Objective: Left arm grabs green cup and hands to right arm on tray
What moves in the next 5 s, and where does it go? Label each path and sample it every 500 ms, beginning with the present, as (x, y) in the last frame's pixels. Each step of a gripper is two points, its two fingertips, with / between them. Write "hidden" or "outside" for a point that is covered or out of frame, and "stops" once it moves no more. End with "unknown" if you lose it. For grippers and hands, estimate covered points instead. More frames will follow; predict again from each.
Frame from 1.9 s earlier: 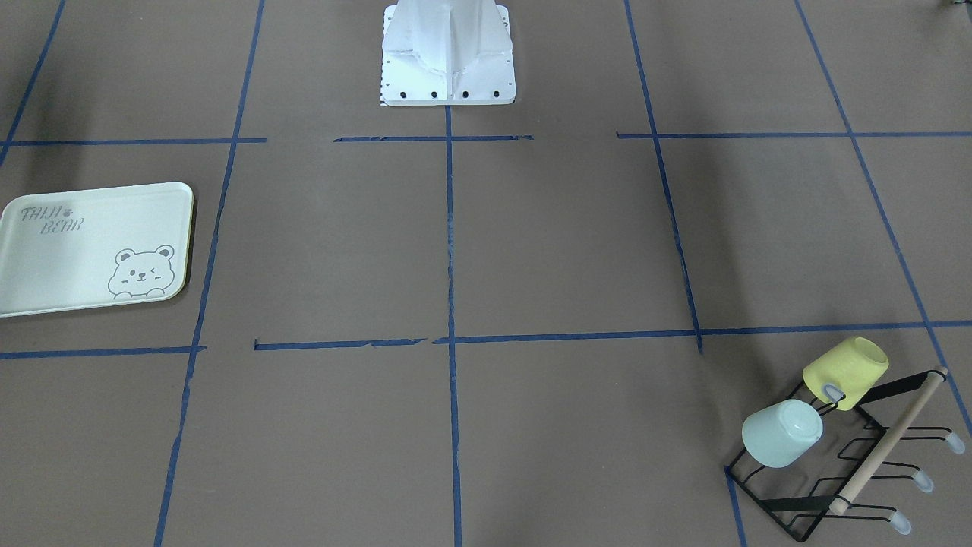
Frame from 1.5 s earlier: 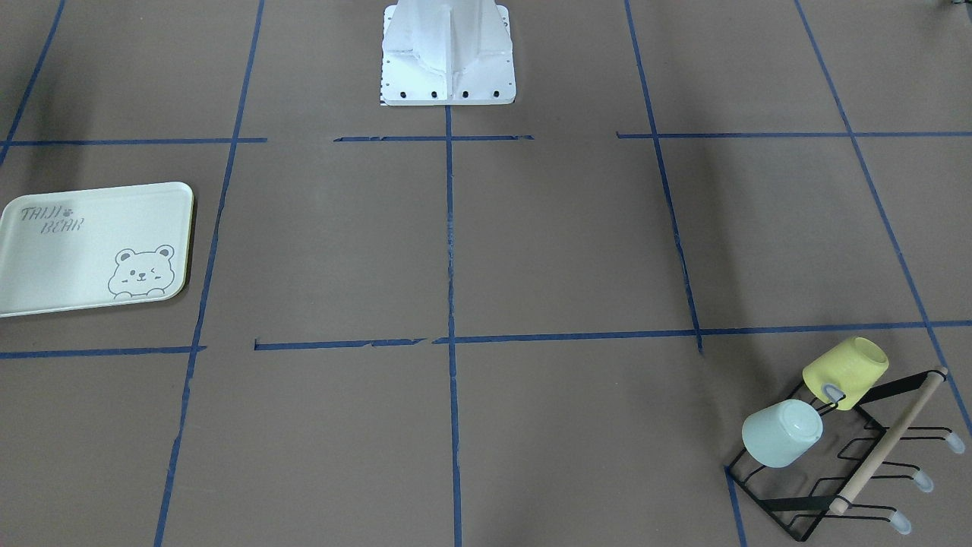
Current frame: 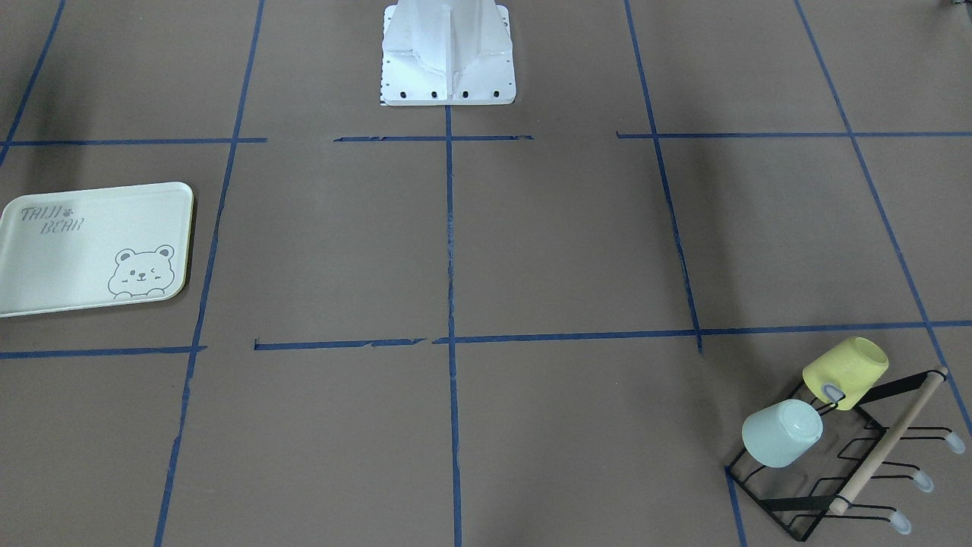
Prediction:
robot's left gripper: outside outside outside outside (956, 218)/(901, 214) (882, 300)/(822, 309) (865, 382)/(802, 401) (833, 414)/(774, 435) (822, 411)/(762, 428) stops
robot's right gripper: outside outside outside outside outside outside (4, 176)/outside (13, 176)/outside stops

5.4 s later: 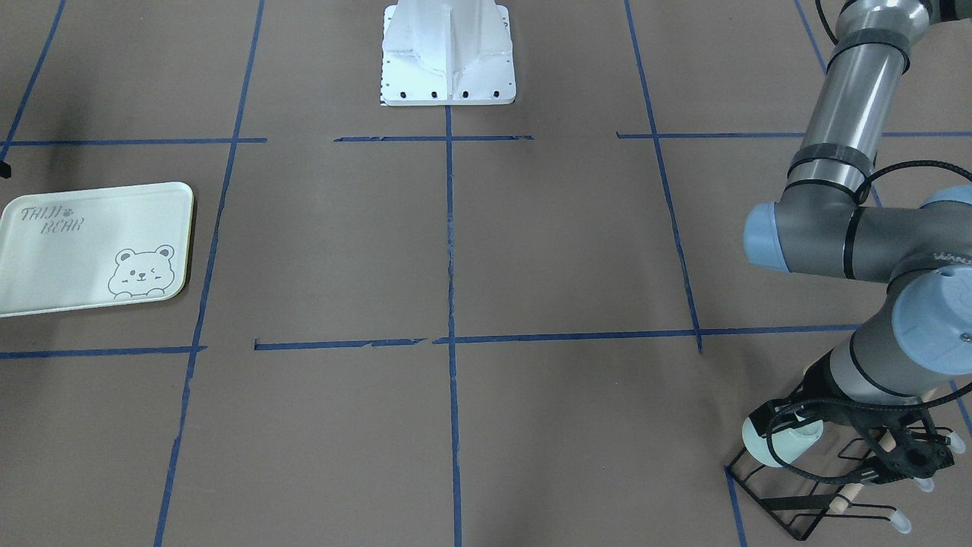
pale green cup: (782, 433) (787, 433) (730, 365) (657, 280) (584, 198) (508, 133) (434, 69) (432, 44) (428, 25) (423, 20) (417, 16)
robot's left gripper: (820, 414)/(762, 428) (814, 418)/(771, 428) (840, 347)/(794, 358) (793, 261)/(748, 274) (604, 180)/(567, 187) (499, 115)/(470, 107) (460, 71)/(447, 52) (460, 51)/(459, 30) (442, 24)/(444, 2) (438, 20)/outside (430, 14)/outside
robot's right gripper: (15, 176)/outside (15, 176)/outside (21, 183)/outside (132, 224)/(73, 240) (274, 197)/(226, 217) (345, 80)/(320, 119) outside/(357, 50) outside/(366, 27) outside/(378, 17) outside/(387, 12) outside/(395, 7)

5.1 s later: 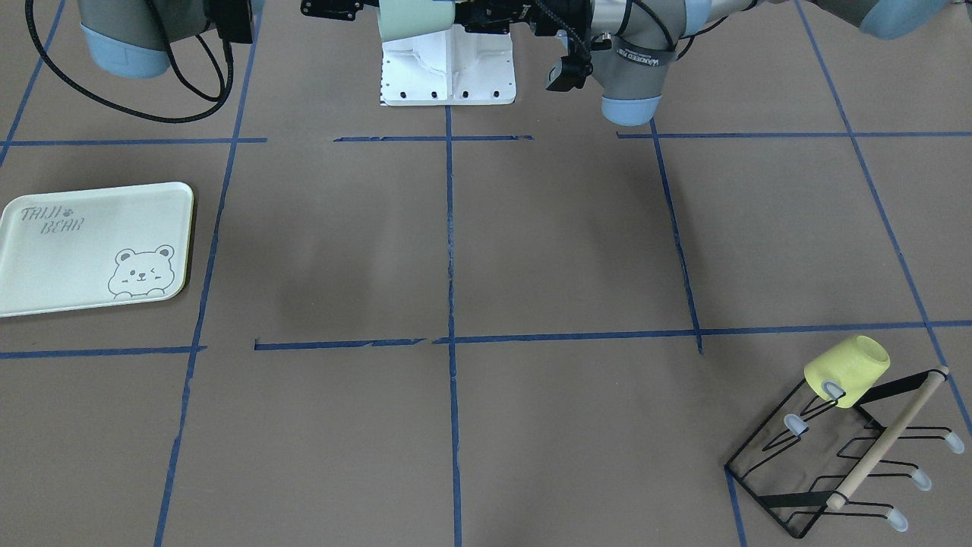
pale green cup: (416, 15) (416, 14) (416, 13) (381, 48) (277, 151) (186, 204) (107, 215) (41, 224) (53, 228) (65, 232) (71, 234)
robot's left gripper: (429, 14)/outside (429, 15)/outside (436, 22)/outside (449, 44)/(454, 16) (466, 96)/(467, 76) (491, 174)/(475, 163) (511, 206)/(486, 200) (522, 219)/(493, 218) stops
robot's right gripper: outside/(396, 6) outside outside (400, 4)/(400, 6) (293, 132)/(293, 134) (182, 229)/(181, 229) (94, 218)/(93, 218) (64, 219)/(62, 219) (83, 231)/(81, 231) (93, 235)/(90, 235) (109, 232)/(83, 235)

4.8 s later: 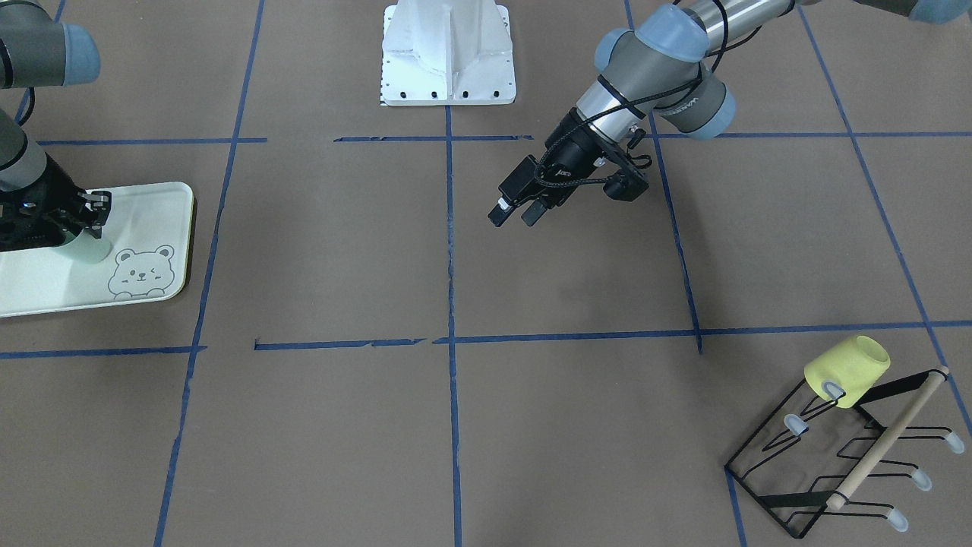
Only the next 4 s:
robot's left gripper: (525, 224)/(495, 223) (539, 230)/(507, 229) (616, 218)/(566, 214) (753, 188)/(693, 183) (932, 173)/(866, 161) outside/(961, 151) outside outside outside
robot's right gripper: (101, 236)/(92, 237) (95, 217)/(46, 222) (24, 196)/outside (8, 192)/outside outside outside outside outside outside

